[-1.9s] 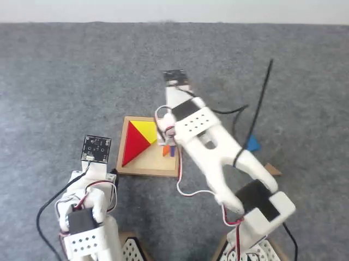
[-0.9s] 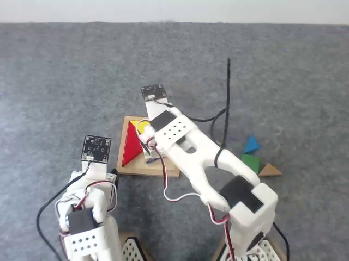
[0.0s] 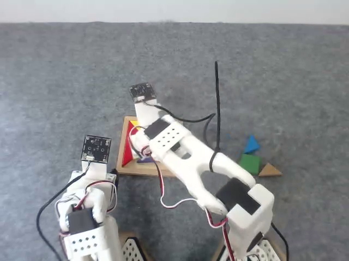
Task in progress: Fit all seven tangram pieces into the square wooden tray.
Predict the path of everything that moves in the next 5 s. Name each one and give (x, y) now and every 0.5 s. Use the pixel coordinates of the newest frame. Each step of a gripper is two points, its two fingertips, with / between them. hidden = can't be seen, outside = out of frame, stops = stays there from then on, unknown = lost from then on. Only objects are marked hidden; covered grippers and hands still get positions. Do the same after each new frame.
purple triangle: (148, 158) (149, 158) (151, 159) (151, 158) (149, 161) (149, 164) (152, 165) (153, 165) (153, 165) (148, 164) (141, 163)
right gripper: (145, 155)/(154, 152) (148, 158)/(158, 154) (151, 162)/(161, 156) (150, 156)/(159, 150) (149, 163)/(157, 155) (153, 170)/(160, 162) (149, 160)/(157, 152) (153, 160)/(161, 153) (159, 165)/(166, 159) (155, 164)/(162, 159) (146, 158)/(153, 153)

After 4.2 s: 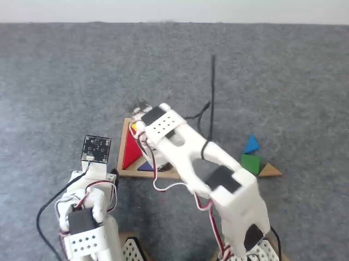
purple triangle: (152, 165) (145, 164) (140, 163) (141, 163) (141, 163) (140, 163) (138, 163) (136, 163) (137, 162) (139, 163) (143, 165)
left gripper: (100, 180)/(107, 181) (100, 180)/(107, 181) (102, 179)/(109, 180) (112, 174)/(119, 176) (123, 164)/(130, 167) (144, 162)/(152, 166) (147, 158)/(154, 162) (149, 154)/(157, 158) (139, 150)/(148, 153) (137, 148)/(147, 152) (139, 153)/(147, 158)
right gripper: (160, 168)/(167, 163) (152, 162)/(159, 157) (158, 153)/(165, 149) (211, 138)/(219, 137) (213, 148)/(221, 148) stops

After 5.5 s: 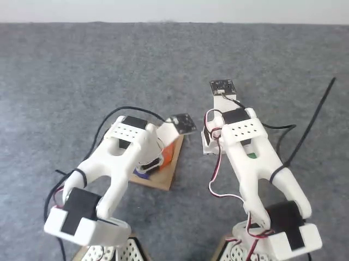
purple triangle: (143, 169) (136, 169) stops
orange parallelogram: (166, 153) (162, 159) stops
left gripper: (140, 156)/(144, 165) (137, 158)/(137, 169) (134, 147)/(136, 157) (114, 148)/(119, 154) (94, 150)/(101, 152) (85, 151)/(93, 152) (74, 159)/(82, 158) (68, 163)/(76, 162) stops
right gripper: (213, 148)/(221, 148) (213, 148)/(221, 148) (213, 148)/(221, 147) (192, 153)/(199, 151) (171, 157)/(178, 155) (156, 166)/(163, 162) (146, 175)/(150, 168) (140, 178)/(142, 170) (139, 178)/(139, 169) (137, 175)/(138, 167) (136, 173)/(137, 165)

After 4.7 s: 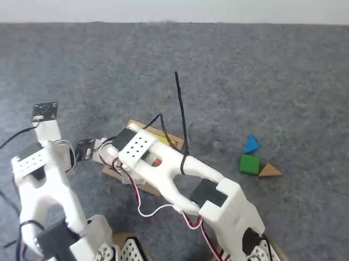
purple triangle: (136, 168) (135, 169) (135, 170) (134, 171) (130, 172) (127, 173) (123, 173) (121, 177) (123, 184) (125, 187) (124, 188)
square wooden tray: (145, 157) (145, 158) (145, 160) (146, 162) (143, 163) (141, 165) (139, 167) (136, 171) (135, 173) stops
large red triangle: (129, 148) (129, 150) (130, 151) (131, 152) (130, 153) (128, 154) (127, 156) (126, 157) stops
large yellow triangle: (152, 141) (153, 143) (153, 145) (154, 147) (153, 149) (152, 152) (151, 154) (150, 159) (149, 162) stops
orange parallelogram: (162, 159) (163, 162) (163, 164) (163, 166) (161, 169) (159, 172) (158, 175) (154, 180) (152, 183) stops
right gripper: (136, 174)/(137, 166) (136, 173)/(136, 165) (136, 172)/(135, 164) (136, 171)/(134, 163) (136, 172)/(135, 164) (136, 173)/(135, 165) (136, 175)/(135, 166) (135, 178)/(135, 170) (134, 189)/(134, 181) (135, 189)/(134, 181) (142, 181)/(144, 173)

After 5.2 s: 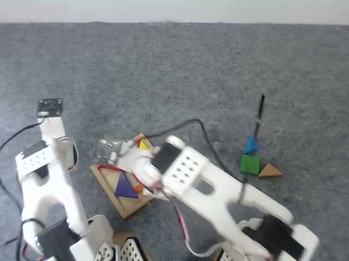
purple triangle: (124, 188) (124, 188) (124, 188) (125, 189) (127, 190) (128, 191) (128, 191) (128, 191) (129, 192) (130, 193) (156, 182)
square wooden tray: (133, 174) (133, 174) (133, 174) (132, 174) (131, 175) (131, 176) (131, 176) (131, 176) (131, 176) (133, 177) (154, 167)
large red triangle: (124, 159) (124, 159) (124, 159) (122, 161) (119, 163) (118, 165) (118, 165) (118, 165) (118, 165) (119, 166) (139, 158)
large yellow triangle: (148, 163) (148, 163) (148, 163) (145, 162) (143, 161) (142, 161) (142, 161) (142, 161) (142, 162) (143, 163) (162, 152)
orange parallelogram: (151, 185) (151, 185) (151, 185) (151, 183) (152, 180) (152, 179) (152, 179) (152, 179) (153, 180) (154, 181) (175, 168)
left gripper: (70, 160)/(79, 160) (76, 156)/(84, 155) (79, 150)/(87, 149) (77, 148)/(85, 146) (76, 147)/(84, 145) (73, 148)/(81, 147) (71, 150)/(79, 148) (71, 151)/(79, 149) stops
right gripper: (154, 189)/(158, 182) (168, 192)/(172, 184) (171, 196)/(175, 188) (171, 191)/(176, 183) (177, 164)/(183, 158) (172, 173)/(177, 167) (166, 188)/(171, 181) (153, 185)/(158, 179) (144, 184)/(150, 178) (144, 185)/(150, 178) (166, 172)/(171, 166)

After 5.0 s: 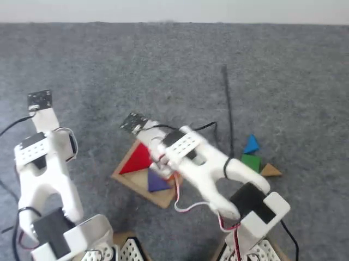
purple triangle: (156, 182) (166, 164) (166, 161) stops
square wooden tray: (154, 167) (160, 150) stops
large red triangle: (139, 158) (144, 144) stops
large yellow triangle: (162, 152) (166, 134) (164, 131) stops
orange parallelogram: (175, 168) (182, 146) (181, 143) stops
left gripper: (69, 152)/(77, 151) (69, 152)/(77, 151) (69, 152)/(77, 151) (68, 152)/(76, 151) (68, 152)/(76, 151) (70, 151)/(79, 150) (72, 152)/(81, 151) (87, 149)/(95, 149) (110, 143)/(118, 144) (134, 136)/(141, 139) (116, 133)/(124, 134)
right gripper: (166, 172)/(171, 166) (176, 151)/(179, 144) (180, 152)/(183, 144) (189, 166)/(192, 159) (187, 173)/(190, 166) (199, 163)/(204, 157) (203, 159)/(209, 153) (207, 157)/(213, 151) (213, 155)/(219, 150) (218, 153)/(225, 149) (195, 171)/(200, 166)

